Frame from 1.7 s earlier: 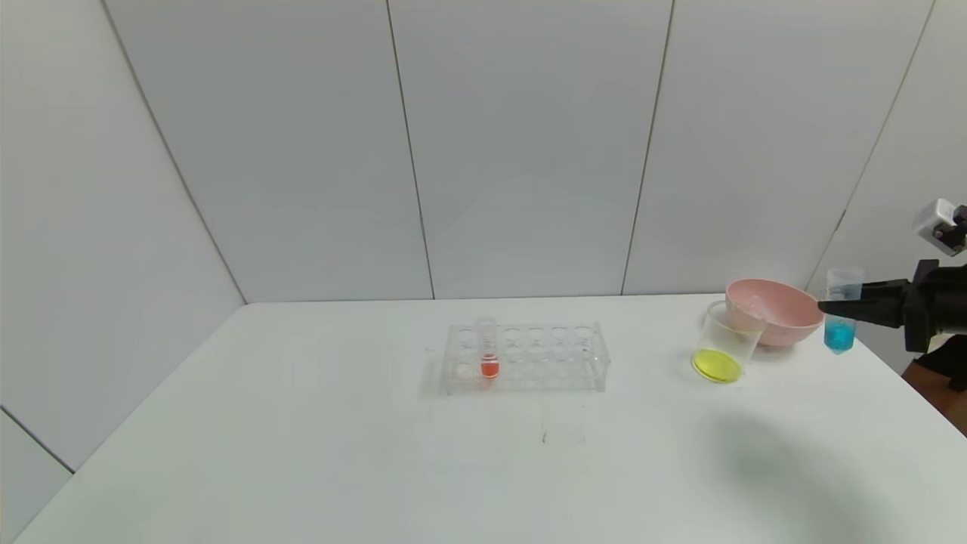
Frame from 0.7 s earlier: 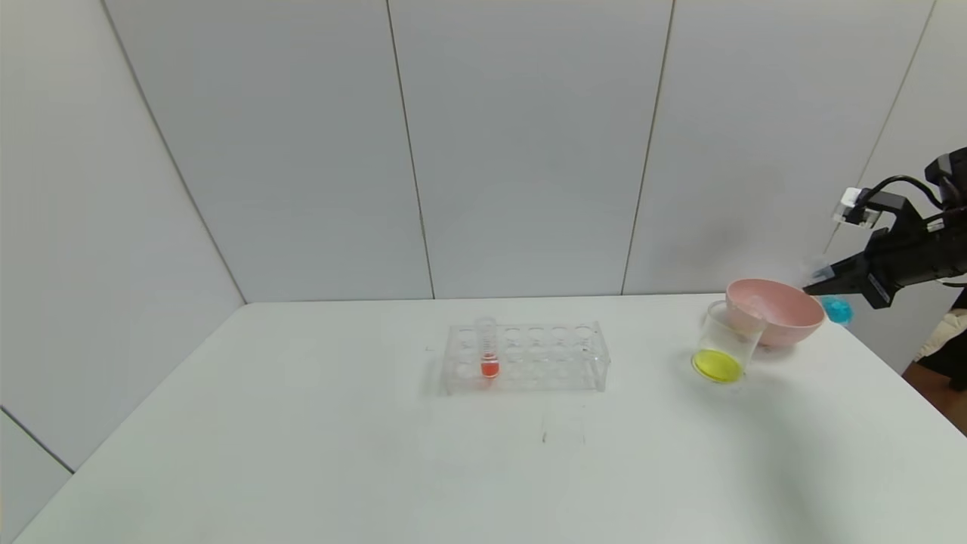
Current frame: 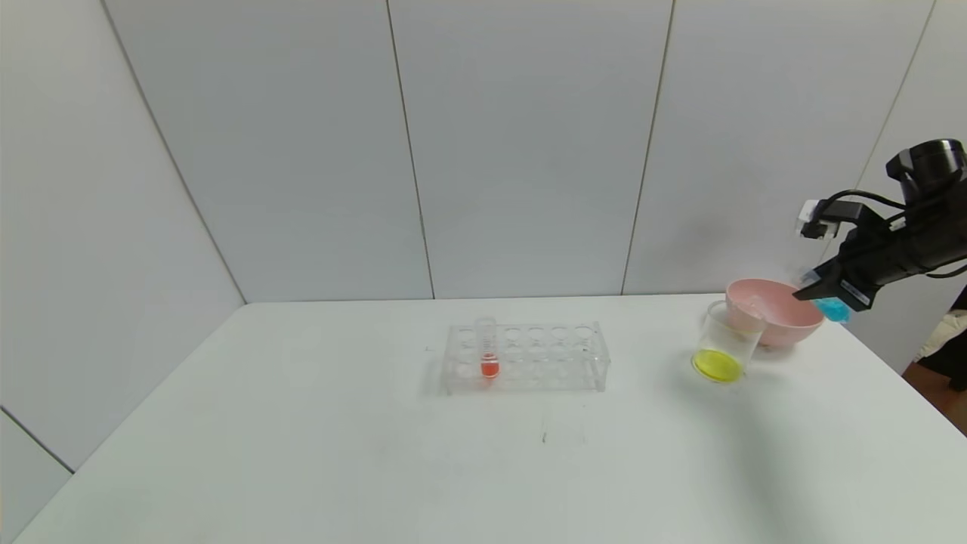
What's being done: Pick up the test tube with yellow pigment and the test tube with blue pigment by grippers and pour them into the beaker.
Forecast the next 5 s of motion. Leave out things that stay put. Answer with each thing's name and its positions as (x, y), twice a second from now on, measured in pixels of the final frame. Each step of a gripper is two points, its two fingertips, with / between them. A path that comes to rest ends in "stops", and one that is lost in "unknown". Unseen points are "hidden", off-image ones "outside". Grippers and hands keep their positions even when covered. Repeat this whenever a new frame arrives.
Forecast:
test tube with blue pigment: (820, 295) (812, 291) (805, 289) (800, 292) (795, 298) (792, 301) (794, 303) (796, 303) (796, 301) (791, 296) (772, 264)
robot's right gripper: (795, 294)/(801, 282) (785, 290)/(790, 277) (782, 290)/(786, 276) (787, 300)/(789, 284) (778, 306)/(779, 291) (770, 310)/(770, 294) (777, 312)/(775, 296) (780, 312)/(778, 296) (779, 310)/(776, 293) (773, 305)/(770, 289) (739, 272)/(743, 257)

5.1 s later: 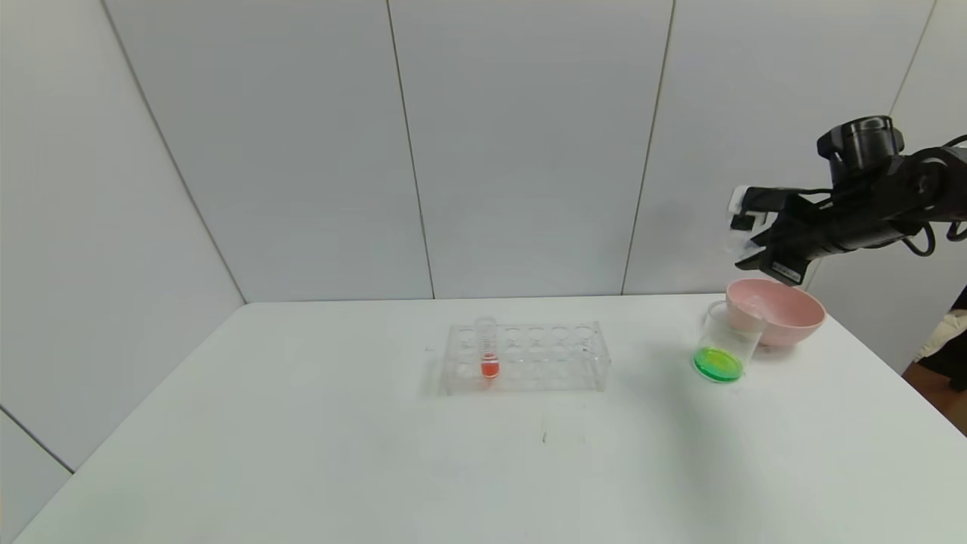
test tube with blue pigment: (769, 260) (768, 254) (768, 247) (766, 253) (760, 279) (752, 297) stops
robot's right gripper: (739, 263)/(744, 249) (735, 180)/(748, 175) (743, 216)/(757, 213) (759, 244)/(772, 242) (750, 259)/(767, 257) (736, 259)/(772, 255) (732, 243)/(776, 237) (730, 229)/(778, 224) (756, 200)/(808, 202) (916, 118)/outside outside

